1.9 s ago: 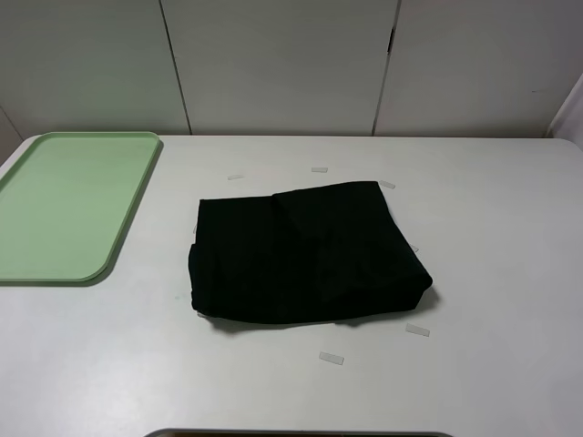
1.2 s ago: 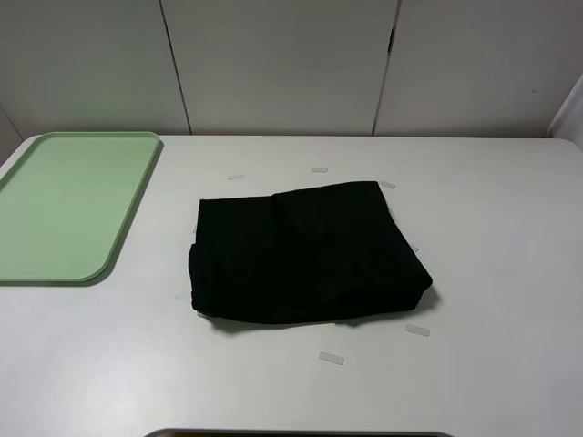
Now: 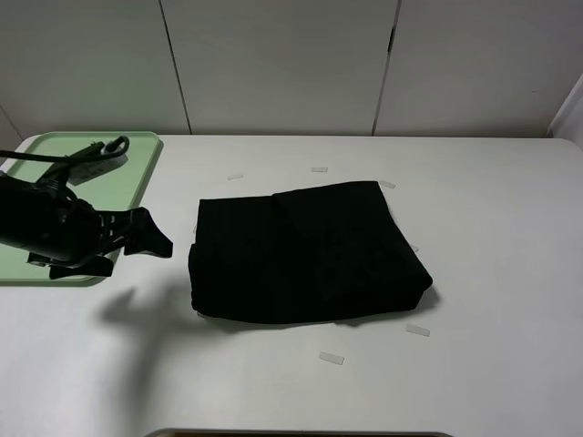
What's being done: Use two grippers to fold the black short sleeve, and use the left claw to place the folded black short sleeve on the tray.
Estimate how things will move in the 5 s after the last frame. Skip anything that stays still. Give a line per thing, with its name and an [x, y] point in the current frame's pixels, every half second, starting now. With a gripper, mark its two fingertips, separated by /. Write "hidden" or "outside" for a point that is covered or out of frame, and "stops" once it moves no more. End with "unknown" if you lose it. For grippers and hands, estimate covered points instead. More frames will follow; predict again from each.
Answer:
black short-sleeve shirt: [303, 255] [303, 255] [303, 255] [301, 256] [210, 261] [210, 262] [211, 263] [210, 263] stops
left gripper: [171, 249]/[112, 268] [210, 251]/[156, 270] [232, 254]/[194, 270] [229, 258]/[220, 265] [134, 245]/[128, 249] [154, 256]/[132, 260] [175, 268]/[137, 271] [161, 275]/[120, 281] [147, 281]/[104, 290] [134, 288]/[87, 299] [128, 282]/[80, 296]

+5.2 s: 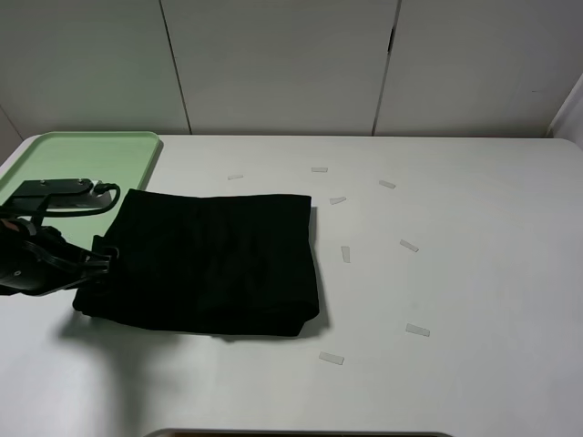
black short-sleeve shirt: [206, 262] [206, 262] [206, 262] [206, 262] [206, 262] [206, 262] [206, 262] [206, 262] [211, 263] [220, 263] [230, 260]
left gripper: [125, 276]/[81, 291] [125, 269]/[82, 288] [132, 268]/[89, 289] [145, 272]/[102, 293] [156, 276]/[112, 297] [160, 276]/[115, 296] [156, 282]/[110, 298] [156, 284]/[113, 299] [161, 284]/[137, 293] [171, 282]/[163, 287] [188, 277]/[181, 281]

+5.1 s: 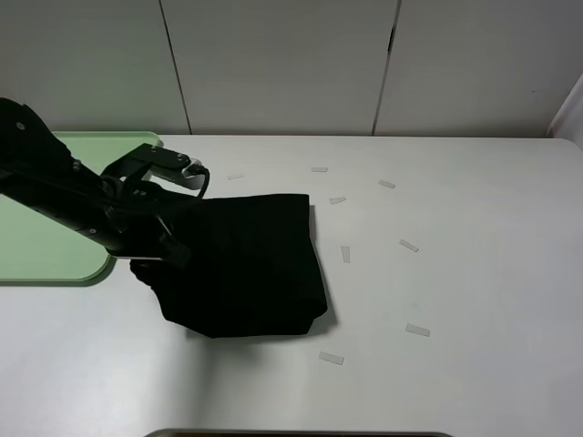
black short-sleeve shirt: [231, 259] [261, 261] [291, 262] [314, 253] [321, 238] [323, 235] [313, 234] [286, 232] [256, 231] [278, 240] [302, 242]
left gripper: [191, 276]/[184, 280] [231, 277]/[224, 280] [272, 277]/[264, 281] [321, 251]/[312, 256] [359, 221]/[348, 227] [355, 226]/[347, 231] [320, 223]/[312, 228] [239, 218]/[231, 222] [191, 204]/[184, 207] [244, 228]/[237, 231] [310, 246]/[302, 249]

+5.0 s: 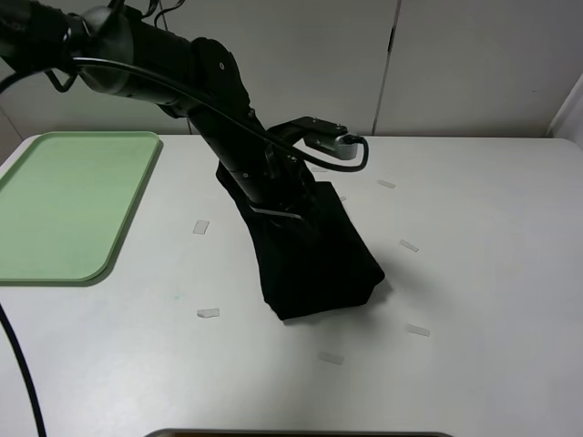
left gripper: [310, 246]/[302, 249] [345, 260]/[332, 268] [362, 230]/[332, 254] [331, 219]/[302, 243] [299, 209]/[271, 231] [304, 218]/[276, 237] [326, 220]/[300, 239] [346, 212]/[325, 234] [327, 193]/[308, 224] [303, 201]/[282, 230] [299, 201]/[278, 231]

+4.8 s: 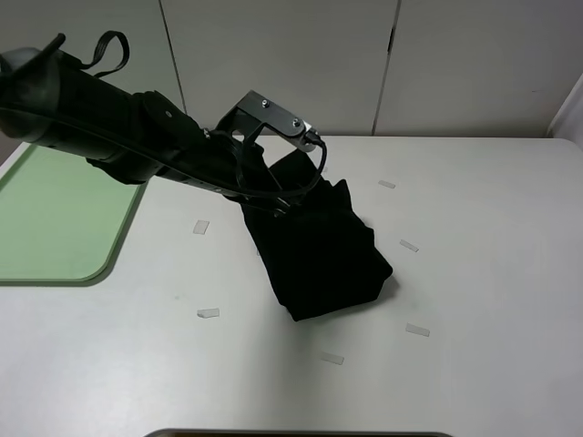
black short-sleeve shirt: [312, 239] [313, 240] [313, 240] [323, 243] [328, 244] [328, 244] [328, 244] [331, 244] [337, 245] [342, 246] [257, 227]
left gripper: [297, 198]/[278, 229] [303, 207]/[279, 238] [309, 217]/[280, 247] [342, 216]/[315, 246] [362, 211]/[337, 240] [348, 175]/[328, 197] [323, 188]/[283, 205] [315, 223]/[266, 238] [325, 239]/[297, 249] [335, 253]/[327, 259] [244, 233]/[237, 238]

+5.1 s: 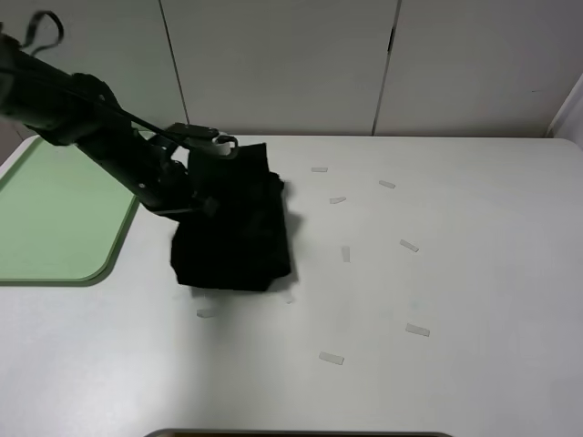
black short-sleeve shirt: [231, 221] [126, 202] [53, 203] stops
left gripper: [217, 227]/[210, 231] [111, 212]/[105, 217] [39, 212]/[33, 217] [47, 201]/[21, 216] [45, 162]/[11, 184] [32, 109]/[4, 134] [25, 76]/[0, 105] outside outside outside outside

